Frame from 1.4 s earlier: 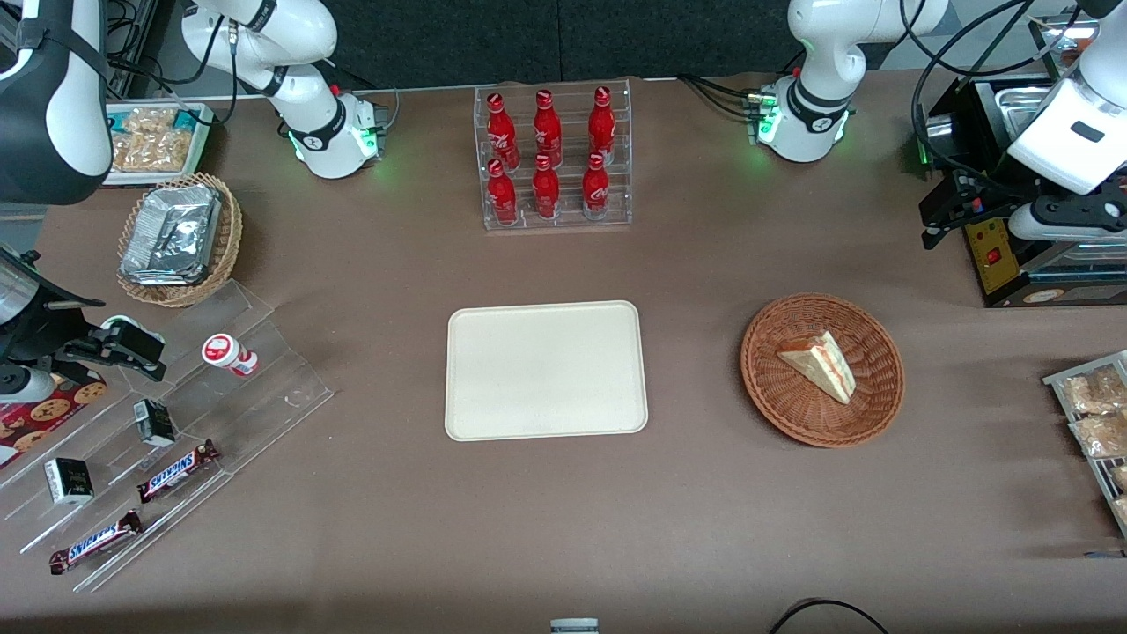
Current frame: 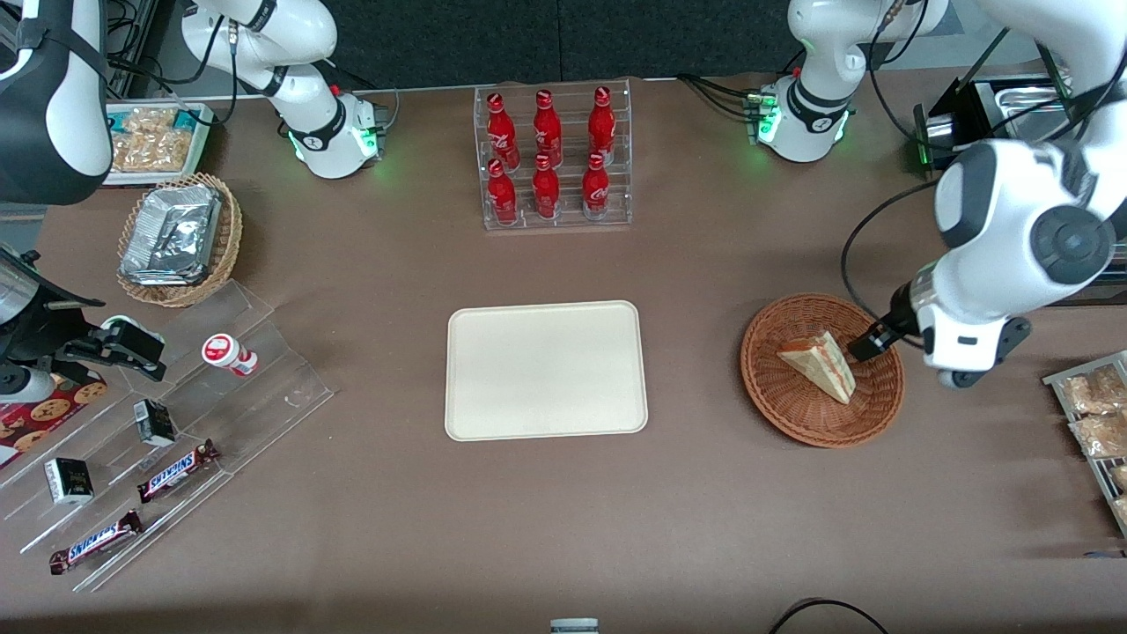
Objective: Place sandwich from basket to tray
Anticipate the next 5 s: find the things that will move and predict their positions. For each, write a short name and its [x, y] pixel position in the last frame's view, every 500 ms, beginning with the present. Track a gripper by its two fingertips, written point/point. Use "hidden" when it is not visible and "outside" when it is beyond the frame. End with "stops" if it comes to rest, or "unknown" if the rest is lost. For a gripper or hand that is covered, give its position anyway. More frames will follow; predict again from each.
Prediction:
triangular sandwich: [821, 365] [821, 365] [815, 366] [798, 371] [782, 375] [670, 364] [586, 364] [560, 366] [549, 368] stops
gripper: [854, 348]/[895, 313] [818, 374]/[850, 338] [806, 368]/[835, 334] [810, 360]/[822, 345] [770, 360]/[783, 349] [653, 336]/[663, 331] [576, 332]/[584, 330] [538, 341]/[547, 341] [538, 350]/[554, 349] [516, 350]/[562, 347] [541, 352]/[594, 348]

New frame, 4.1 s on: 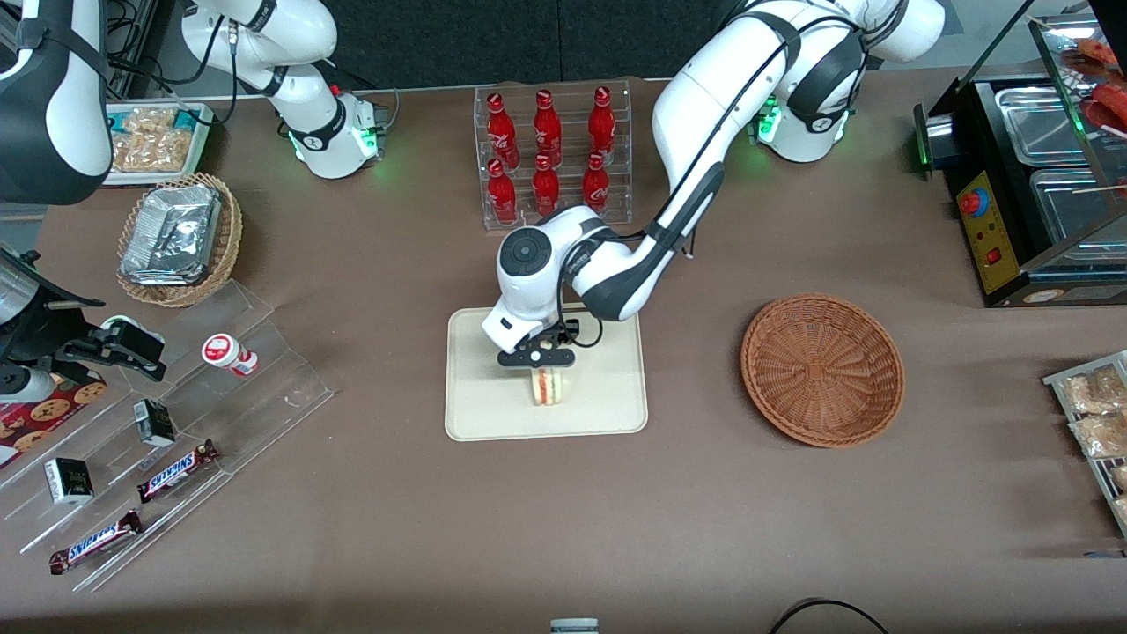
gripper: [530, 348]/[555, 347] [518, 357]/[565, 354] [566, 345]/[622, 342] [696, 335]/[753, 337] [832, 293]/[893, 295] [892, 252]/[959, 255] [913, 248]/[986, 251] [929, 257]/[1004, 261] [930, 254]/[1006, 256] [943, 245]/[1021, 245] [942, 237]/[1020, 238]

